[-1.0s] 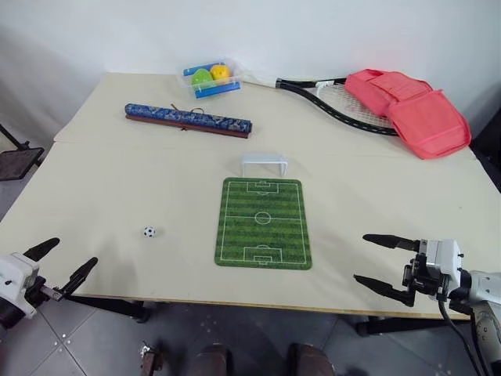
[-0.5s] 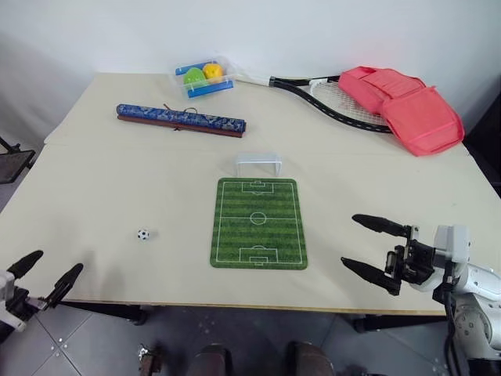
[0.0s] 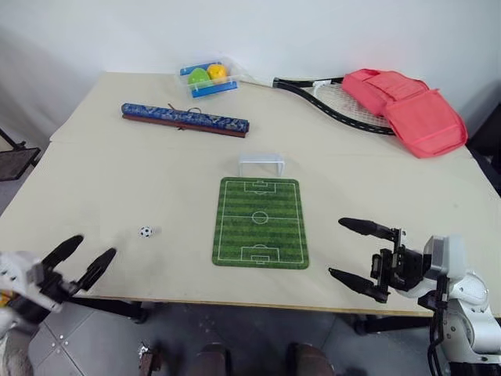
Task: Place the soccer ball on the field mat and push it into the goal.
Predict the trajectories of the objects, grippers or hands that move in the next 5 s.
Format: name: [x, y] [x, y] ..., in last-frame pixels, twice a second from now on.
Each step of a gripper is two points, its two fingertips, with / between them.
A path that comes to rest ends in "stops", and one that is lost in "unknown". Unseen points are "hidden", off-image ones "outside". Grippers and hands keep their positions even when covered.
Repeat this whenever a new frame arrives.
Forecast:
small soccer ball: [146, 232] [139, 237] [146, 232] [188, 225] [264, 250] [264, 251] [263, 253] [262, 251] [264, 251] [265, 251] [267, 236]
left gripper: [82, 237]/[115, 249] [133, 221]/[157, 238] [150, 223]/[162, 233] [195, 218]/[201, 228] [274, 245]/[275, 258] [274, 245]/[275, 263] [276, 244]/[276, 277] [270, 224]/[272, 258] [204, 261]/[207, 277] [259, 268]/[261, 274] [274, 242]/[276, 246]
right gripper: [339, 221]/[329, 269] [349, 241]/[340, 287] [356, 251]/[345, 296] [367, 241]/[353, 284] [393, 242]/[374, 283] [390, 242]/[368, 284] [384, 237]/[362, 278] [369, 237]/[350, 279] [370, 229]/[352, 271] [377, 248]/[366, 294] [389, 261]/[373, 304]

